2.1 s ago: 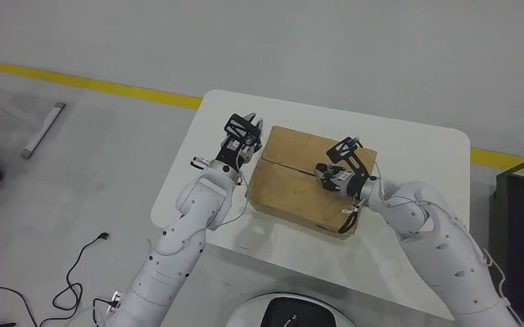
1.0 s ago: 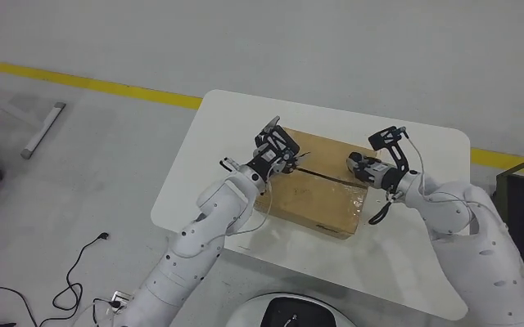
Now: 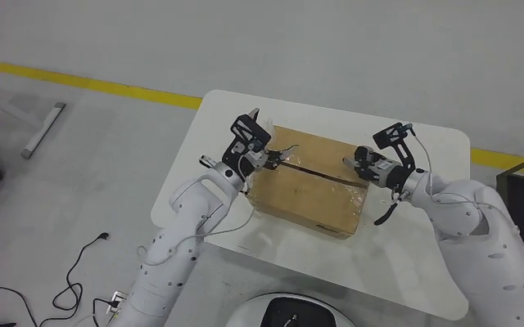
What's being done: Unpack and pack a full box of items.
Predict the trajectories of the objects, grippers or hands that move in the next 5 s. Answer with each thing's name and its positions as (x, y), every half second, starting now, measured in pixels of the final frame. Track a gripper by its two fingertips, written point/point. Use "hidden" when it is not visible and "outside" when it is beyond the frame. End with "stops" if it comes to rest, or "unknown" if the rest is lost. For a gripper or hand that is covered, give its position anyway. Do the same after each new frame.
robot's left gripper: (253, 109)/(298, 149) (204, 130)/(252, 152) (200, 130)/(247, 148) (214, 114)/(260, 139) (224, 109)/(269, 134) (221, 99)/(270, 120) (213, 104)/(262, 124) (182, 135)/(231, 149) (185, 140)/(233, 154) stops
robot's right gripper: (340, 162)/(356, 155) (334, 162)/(350, 153) (319, 150)/(335, 140) (318, 158)/(333, 149) (319, 162)/(334, 153) (321, 164)/(336, 155) (322, 160)/(338, 152) (305, 147)/(329, 133) (265, 135)/(296, 120) (246, 138)/(274, 126) (258, 131)/(258, 131)

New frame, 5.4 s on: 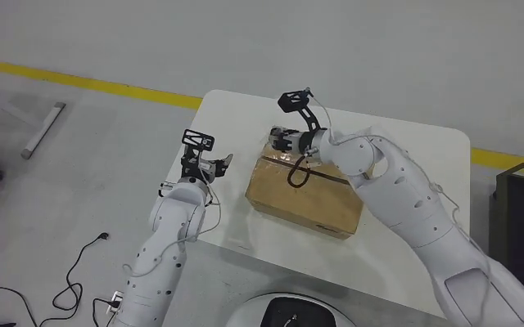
clear packing tape strip: (268, 144) (274, 150) (279, 157) (285, 162) (287, 160) (291, 163) (291, 164) (291, 164) (291, 164) (295, 169) (297, 168)
robot's right gripper: (268, 140)/(269, 140) (284, 153)/(285, 153) (288, 163)/(290, 162) (290, 163)/(291, 162) (287, 158)/(308, 141) (308, 166)/(335, 143) (336, 167)/(365, 141) (324, 197)/(342, 162) (308, 210)/(317, 184) (312, 196)/(312, 195) (334, 171)/(335, 171)

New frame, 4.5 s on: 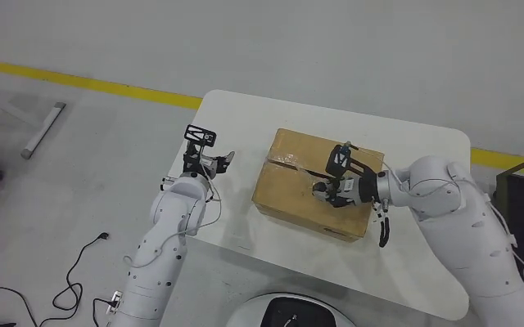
clear packing tape strip: (295, 169) (297, 168) (300, 167) (297, 163) (294, 159) (294, 158) (303, 166) (309, 172) stops
robot's left gripper: (189, 141)/(235, 155) (191, 141)/(236, 155) (206, 140)/(250, 161) (221, 147)/(260, 172) (226, 147)/(264, 174) (234, 157)/(271, 184) (232, 155)/(269, 181) (229, 150)/(267, 177) stops
robot's right gripper: (312, 196)/(312, 195) (334, 171)/(335, 171) (325, 170)/(326, 170) (316, 157)/(316, 156) (314, 156)/(315, 156) (308, 160)/(309, 160) (326, 173)/(326, 173) (347, 190)/(347, 190) (347, 192)/(347, 192) (343, 187)/(343, 187) (347, 189)/(347, 189)

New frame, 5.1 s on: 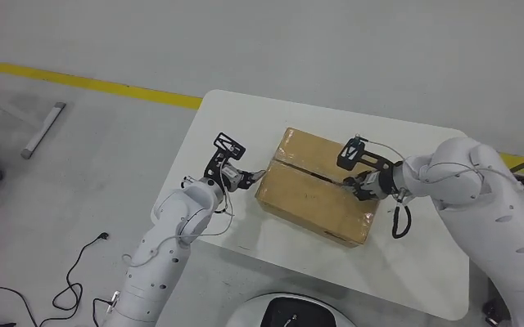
clear packing tape strip: (310, 172) (311, 172) (312, 172) (313, 173) (315, 173) (316, 173) (318, 175) (320, 177) (311, 177) stops
robot's right gripper: (345, 191)/(346, 190) (350, 195)/(350, 194) (350, 193)/(350, 193) (351, 195)/(352, 194) (350, 195)/(355, 190) (353, 198)/(360, 190) (355, 198)/(370, 183) (365, 203)/(390, 179) (365, 196)/(373, 174) (340, 210)/(347, 190) (329, 200)/(330, 198)

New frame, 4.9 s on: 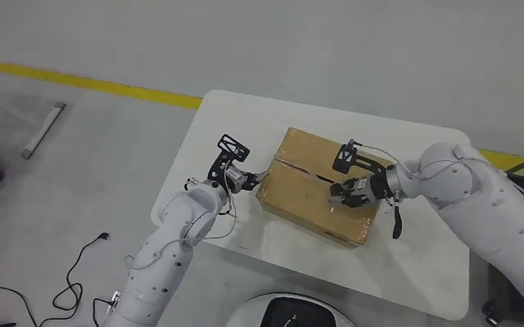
robot's left gripper: (230, 148)/(269, 175) (230, 148)/(269, 175) (230, 148)/(269, 175) (230, 148)/(269, 175) (230, 148)/(269, 175) (230, 148)/(269, 175) (230, 148)/(269, 175) (230, 148)/(269, 175) (230, 148)/(269, 175) (232, 143)/(273, 172) (260, 146)/(275, 158)
robot's right gripper: (328, 205)/(333, 195) (345, 190)/(345, 190) (346, 196)/(346, 196) (341, 200)/(341, 200) (338, 201)/(338, 201) (337, 196)/(337, 196) (345, 197)/(345, 197) (355, 192)/(356, 192) (353, 197)/(353, 197) stops

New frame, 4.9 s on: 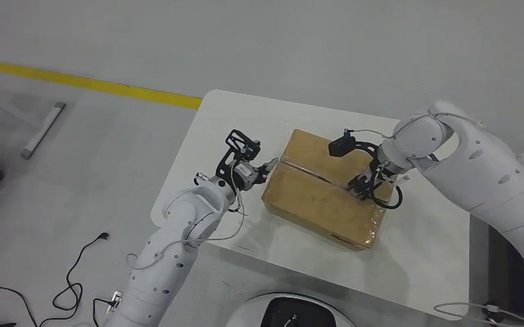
clear packing tape strip: (318, 176) (318, 176) (319, 177) (320, 177) (324, 178) stops
robot's left gripper: (255, 143)/(279, 162) (286, 153)/(286, 153) (300, 152)/(301, 153) (307, 161)/(308, 162) (309, 163)/(309, 163) (310, 162)/(310, 162) (311, 162)/(312, 163) (313, 162)/(313, 162) (314, 162)/(314, 163) (314, 163)/(314, 163) (301, 147)/(323, 168)
robot's right gripper: (352, 197)/(352, 196) (351, 198)/(352, 198) (352, 198)/(353, 198) (354, 198)/(355, 198) (358, 197)/(373, 189) (364, 181)/(364, 181) (368, 182)/(368, 182) (385, 190)/(398, 183) (377, 163)/(377, 163) (349, 192)/(349, 192) (348, 190)/(348, 190)

